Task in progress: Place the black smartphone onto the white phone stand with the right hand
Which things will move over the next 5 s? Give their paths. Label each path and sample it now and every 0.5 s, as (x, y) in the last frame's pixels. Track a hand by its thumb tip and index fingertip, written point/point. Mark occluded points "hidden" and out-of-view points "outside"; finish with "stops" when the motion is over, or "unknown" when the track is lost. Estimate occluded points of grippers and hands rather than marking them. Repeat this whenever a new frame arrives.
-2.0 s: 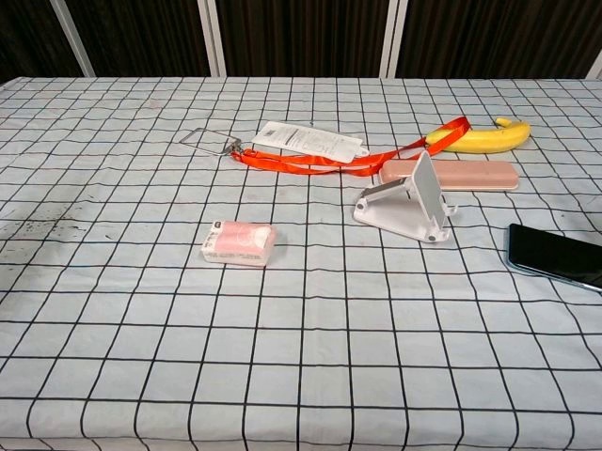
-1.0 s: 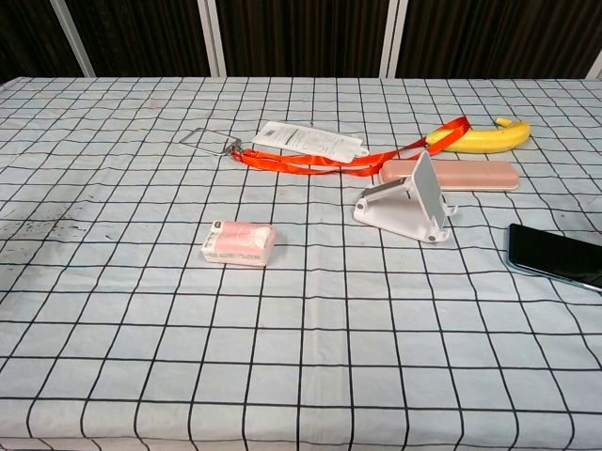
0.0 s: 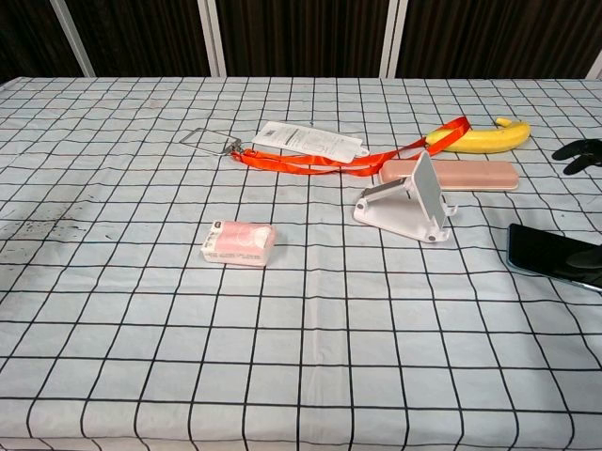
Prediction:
black smartphone: (566, 259) (566, 259) (566, 259) (566, 259) (566, 259) (567, 260) (567, 261) (568, 262) (564, 248) (559, 210) (517, 148)
right robot hand: (567, 260)/(553, 157) (544, 272)/(534, 178) (550, 284)/(540, 192) (559, 283)/(551, 197) (564, 284)/(555, 211) (567, 286)/(561, 223) (568, 288)/(565, 233) (569, 289)/(567, 237) (563, 274)/(561, 223) (556, 235)/(557, 184) (509, 168)/(519, 119)

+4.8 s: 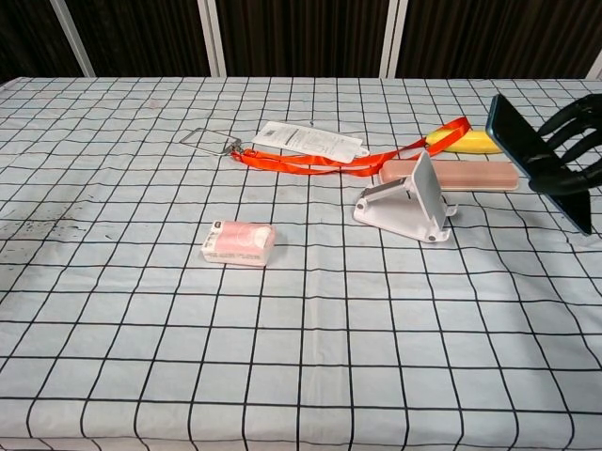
black smartphone: (538, 163) (485, 125) (463, 119) (449, 128) (445, 130) (438, 142) (434, 152) (428, 161) (429, 158) (427, 162) (425, 165)
right robot hand: (530, 184)/(538, 133) (478, 145)/(490, 97) (453, 138)/(470, 95) (440, 147)/(456, 106) (438, 145)/(452, 107) (432, 155)/(445, 118) (429, 165)/(441, 129) (423, 174)/(435, 143) (423, 171)/(435, 147) (423, 176)/(436, 140) (425, 184)/(440, 135)

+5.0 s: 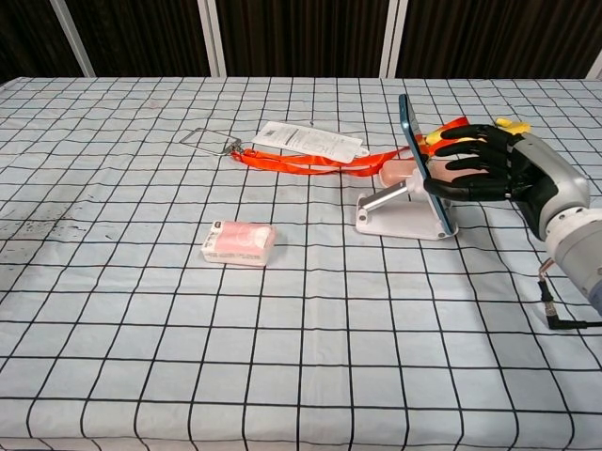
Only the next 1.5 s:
right robot hand: (425, 184)/(440, 135) (429, 201)/(466, 123) (519, 198)/(545, 86) outside

